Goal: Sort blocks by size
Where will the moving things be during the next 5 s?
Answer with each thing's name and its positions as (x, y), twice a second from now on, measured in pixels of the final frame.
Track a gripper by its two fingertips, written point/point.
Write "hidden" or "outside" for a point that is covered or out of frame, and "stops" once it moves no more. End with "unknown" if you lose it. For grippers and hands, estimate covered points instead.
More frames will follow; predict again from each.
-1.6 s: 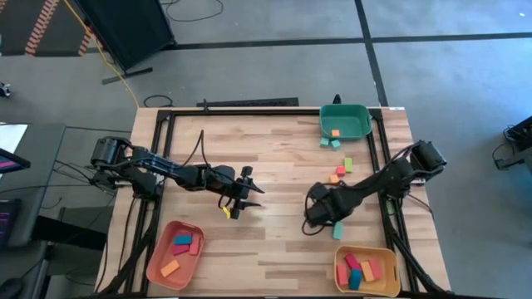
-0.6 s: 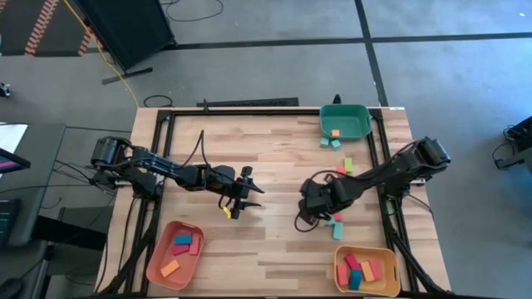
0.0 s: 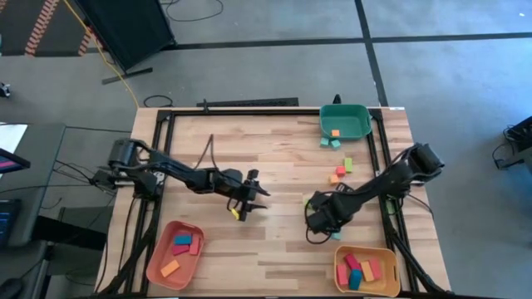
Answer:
long green block: (310, 201) (308, 200) (305, 199) (303, 198) hidden hidden hidden hidden hidden (347, 258) hidden
robot's left gripper: (270, 197)/(267, 207) (280, 198)/(277, 208) (285, 187)/(283, 197) (288, 185)/(285, 196) (278, 196)/(275, 206) (273, 205)/(269, 215) (270, 210)/(266, 219) stops
robot's right gripper: (330, 209)/(333, 203) (315, 203)/(318, 197) (316, 210)/(320, 203) (314, 216)/(317, 209) (302, 205)/(308, 192) (297, 201)/(303, 188) (301, 203)/(307, 191) (301, 202)/(304, 195) (314, 213)/(317, 205) (352, 265)/(355, 255) (364, 269)/(368, 260)

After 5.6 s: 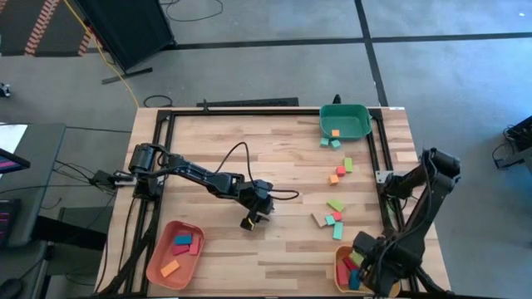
robot's right gripper: (368, 263)/(376, 252) (348, 240)/(356, 230) (318, 220)/(327, 211) (311, 220)/(322, 209) (312, 222)/(323, 210) (313, 222)/(320, 215) (313, 223)/(319, 217) (331, 244)/(336, 236) (367, 266)/(373, 259) (374, 272)/(380, 265) (372, 273)/(378, 266)

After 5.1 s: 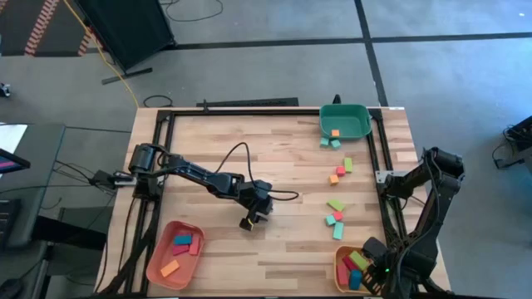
robot's left gripper: (272, 211)/(267, 220) (273, 210)/(269, 220) (274, 210)/(270, 220) (273, 210)/(269, 220) (269, 208)/(265, 217) (264, 209)/(259, 219) (268, 201)/(264, 210) stops
robot's right gripper: (373, 273)/(380, 265) (373, 273)/(383, 263) (371, 268)/(381, 257) (355, 245)/(364, 233) (344, 224)/(353, 212) (341, 209)/(351, 197) (334, 194)/(342, 183) (338, 181)/(340, 168) (329, 185)/(329, 172) stops

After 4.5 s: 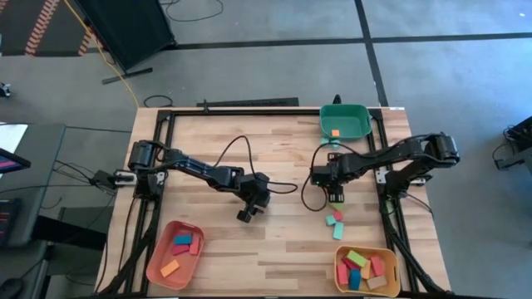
robot's right gripper: (331, 187)/(331, 174) (332, 184)/(333, 174) (340, 181)/(342, 171) (339, 189)/(346, 178) (334, 188)/(340, 178) (328, 182)/(333, 176) (326, 148)/(333, 143) (338, 120)/(345, 118) (334, 125)/(344, 123) (333, 128)/(344, 124) (334, 164)/(344, 159)

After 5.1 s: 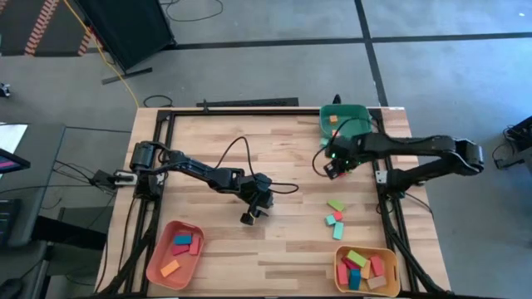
robot's right gripper: (336, 167)/(345, 161) (337, 177)/(346, 172) (334, 176)/(344, 171) (333, 174)/(344, 168) (331, 174)/(342, 168) (324, 168)/(335, 161) (321, 163)/(333, 155) (321, 167)/(332, 159) (324, 163)/(329, 158) (325, 143)/(331, 139) (343, 129)/(351, 127)

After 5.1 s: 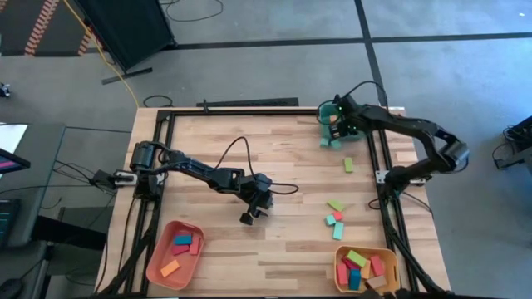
medium green block: (348, 164) (348, 164) (348, 164) hidden hidden hidden hidden hidden (322, 176) (299, 184) (281, 189)
robot's left gripper: (272, 206)/(267, 216) (270, 207)/(265, 216) (270, 207)/(266, 216) (271, 207)/(266, 217) (271, 207)/(267, 217) (271, 207)/(267, 217) (271, 207)/(267, 217) (272, 207)/(268, 216) (276, 204)/(272, 214) (265, 193)/(262, 203) (250, 193)/(246, 202)
robot's right gripper: (342, 130)/(351, 128) (337, 128)/(348, 124) (341, 146)/(353, 141) (342, 167)/(353, 163) (342, 170)/(354, 166) (343, 171)/(354, 168) (348, 167)/(353, 166) (344, 169)/(348, 167) (321, 182)/(324, 180) (299, 190)/(301, 187) (277, 201)/(278, 197)

